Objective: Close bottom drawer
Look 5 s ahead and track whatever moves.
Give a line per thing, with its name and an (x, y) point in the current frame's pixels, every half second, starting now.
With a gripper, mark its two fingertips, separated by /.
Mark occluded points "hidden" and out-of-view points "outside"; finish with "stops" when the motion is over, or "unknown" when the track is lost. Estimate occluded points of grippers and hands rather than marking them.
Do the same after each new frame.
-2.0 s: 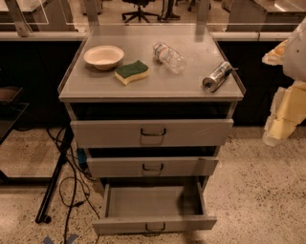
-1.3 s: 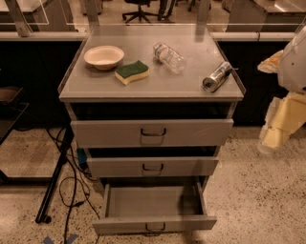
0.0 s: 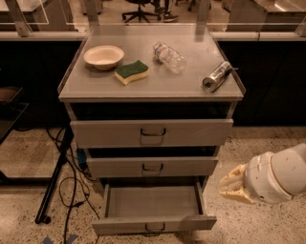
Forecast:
white gripper with yellow fingers: (220, 183)/(219, 192) (219, 184)/(219, 193) (218, 190)/(217, 198) (215, 197)/(214, 205) (209, 204)/(209, 211) (204, 211)/(204, 216) (195, 210)/(195, 215) (183, 203)/(183, 207) (177, 196)/(177, 200) (176, 201)/(177, 204) (175, 213)/(175, 217)

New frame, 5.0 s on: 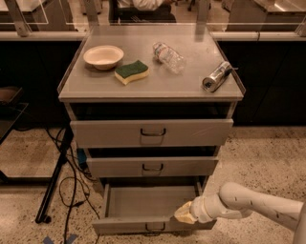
gray drawer with black handle: (154, 206) (154, 206) (154, 206) (154, 206) (154, 206) (154, 206) (154, 206) (154, 203) (154, 199) (154, 195) (153, 193)
white gripper with yellow fingers: (175, 213)/(175, 217) (175, 223)/(176, 227) (176, 233)/(176, 236) (175, 233)/(175, 236) (176, 232)/(177, 235) (178, 230)/(178, 235) (179, 226)/(175, 235) (179, 222)/(173, 240) (175, 222)/(172, 234) (171, 221)/(171, 227) (171, 210)/(172, 213)

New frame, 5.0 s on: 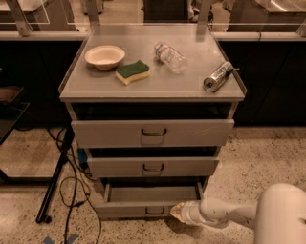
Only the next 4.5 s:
white gripper with yellow fingers: (171, 210)/(172, 213) (172, 207)/(172, 211) (172, 206)/(172, 210) (182, 191)/(169, 228) (179, 193)/(168, 224) (178, 209)/(170, 232) (176, 225)/(172, 241) (178, 222)/(172, 242) (177, 230)/(171, 242) (176, 235)/(171, 242)

